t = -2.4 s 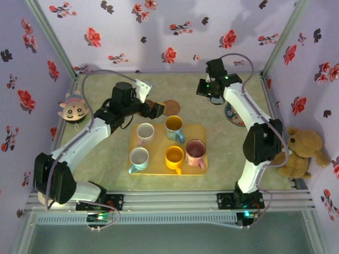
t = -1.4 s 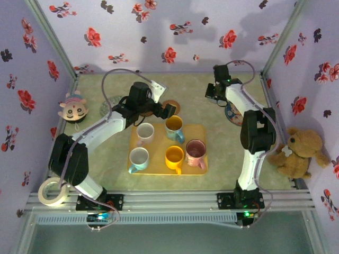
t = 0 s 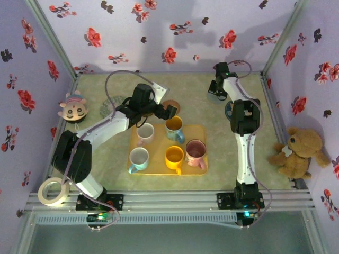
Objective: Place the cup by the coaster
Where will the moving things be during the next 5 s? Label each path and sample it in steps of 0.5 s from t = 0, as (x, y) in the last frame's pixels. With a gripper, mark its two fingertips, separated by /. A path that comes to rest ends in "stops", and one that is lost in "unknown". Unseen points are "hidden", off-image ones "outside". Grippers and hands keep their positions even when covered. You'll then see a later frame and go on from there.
grey-blue round coaster: (216, 97) (215, 100) (208, 106) (200, 110) (197, 110) (195, 110) stops
robot's left gripper: (161, 99)/(175, 108) (161, 99)/(175, 109) (160, 98)/(174, 108) (158, 98)/(173, 108) (156, 102)/(171, 111) (156, 102)/(171, 112) (156, 102)/(171, 112) (156, 103)/(171, 113) (155, 103)/(170, 113) (155, 103)/(170, 113) (157, 99)/(172, 110)
robot's right gripper: (215, 93)/(216, 93) (213, 96)/(213, 96) (207, 105)/(208, 105) (198, 107)/(198, 107) (193, 108)/(194, 108) (192, 108)/(193, 108) (192, 108)/(192, 108) (192, 108)/(192, 108) (191, 108)/(191, 108) (189, 104)/(192, 105) (194, 96)/(200, 97)

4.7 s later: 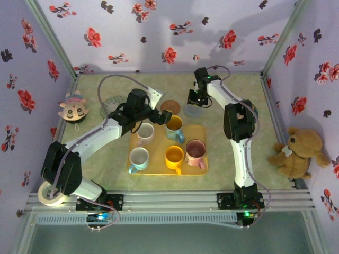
dark blue cartoon coaster: (241, 113) (241, 113) (241, 113) (241, 113) (241, 113) (241, 113) (243, 113) (240, 113) (238, 113) (231, 111) (228, 111)
robot's left gripper: (155, 102)/(171, 112) (160, 97)/(175, 109) (171, 100)/(183, 114) (178, 104)/(189, 119) (181, 107)/(191, 121) (182, 106)/(193, 120) (183, 105)/(193, 119) (183, 105)/(193, 119) (181, 107)/(192, 121) stops
robot's right gripper: (190, 104)/(193, 105) (198, 93)/(208, 95) (208, 102)/(226, 105) (222, 109)/(238, 113) (224, 113)/(235, 116) (224, 111)/(233, 113) (227, 112)/(232, 113) (230, 112)/(231, 113) (224, 112)/(225, 112) (214, 109)/(216, 109) (212, 110)/(214, 111)

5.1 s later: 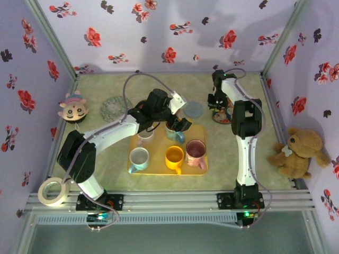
dark blue cartoon coaster: (228, 111) (226, 110) (225, 110) (225, 110) (223, 110) stops
robot's right gripper: (212, 110)/(214, 111) (210, 110)/(213, 110) (210, 110)/(212, 110) (210, 109)/(211, 109) (208, 108)/(211, 109) (205, 107)/(211, 109) (202, 106)/(211, 109) (199, 104)/(212, 108) (198, 102)/(204, 104) (196, 106)/(198, 106) (194, 107)/(196, 107)

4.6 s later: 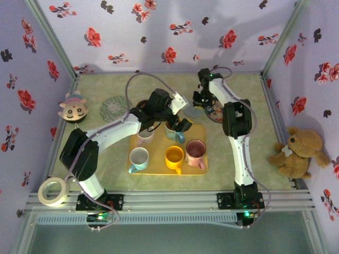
robot's left gripper: (182, 108)/(192, 123) (181, 109)/(191, 123) (178, 101)/(190, 115) (161, 89)/(178, 102) (137, 105)/(158, 113) (129, 134)/(150, 137) (117, 151)/(138, 155) (119, 166)/(139, 169) (125, 168)/(144, 170) (125, 171)/(142, 174) (130, 168)/(144, 171)
robot's right gripper: (195, 107)/(197, 108) (194, 107)/(195, 107) (192, 101)/(198, 102) (193, 83)/(208, 85) (187, 100)/(205, 100) (179, 121)/(195, 117) (178, 127)/(194, 123) (183, 138)/(198, 132) (184, 144)/(198, 137) (182, 142)/(197, 136) (183, 139)/(198, 134)

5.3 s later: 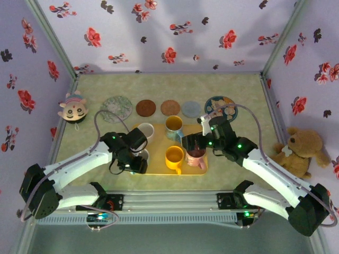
light blue mug with white interior: (139, 160) (139, 160) (139, 159) (138, 158) (138, 158) (138, 159) (137, 159) (135, 153) (133, 142) (130, 131) (123, 116)
robot's left gripper: (132, 169)/(143, 171) (132, 167)/(143, 169) (133, 167)/(144, 169) (134, 167)/(142, 168) (134, 168)/(140, 169) (135, 169)/(137, 169) (135, 170)/(137, 170) (135, 172)/(137, 173) (137, 165)/(140, 166) (133, 149)/(136, 149) (120, 133)/(123, 133)
robot's right gripper: (183, 139)/(199, 134) (184, 139)/(200, 134) (184, 138)/(200, 133) (184, 138)/(200, 133) (184, 136)/(201, 132) (185, 136)/(202, 133) (185, 136)/(202, 133) (185, 136)/(202, 133) (185, 137)/(202, 133) (179, 125)/(195, 120) (171, 117)/(188, 113)

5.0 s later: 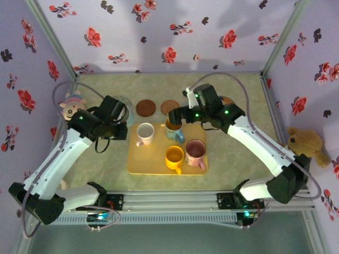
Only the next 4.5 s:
light blue mug with white interior: (122, 115) (114, 105) stops
robot's left gripper: (120, 132)/(123, 132) (116, 121)/(119, 121) (116, 118)/(119, 118) (116, 119)/(118, 119) (114, 114)/(116, 114) (112, 115)/(114, 115) (112, 116)/(115, 116) (107, 114)/(119, 115) (110, 108)/(127, 108) (121, 120)/(137, 123)
robot's right gripper: (171, 116)/(188, 112) (169, 115)/(187, 111) (168, 116)/(186, 113) (168, 116)/(186, 113) (169, 116)/(187, 113) (170, 116)/(188, 113) (170, 117)/(188, 114) (171, 118)/(189, 115) (174, 116)/(192, 113) (176, 123)/(194, 118)

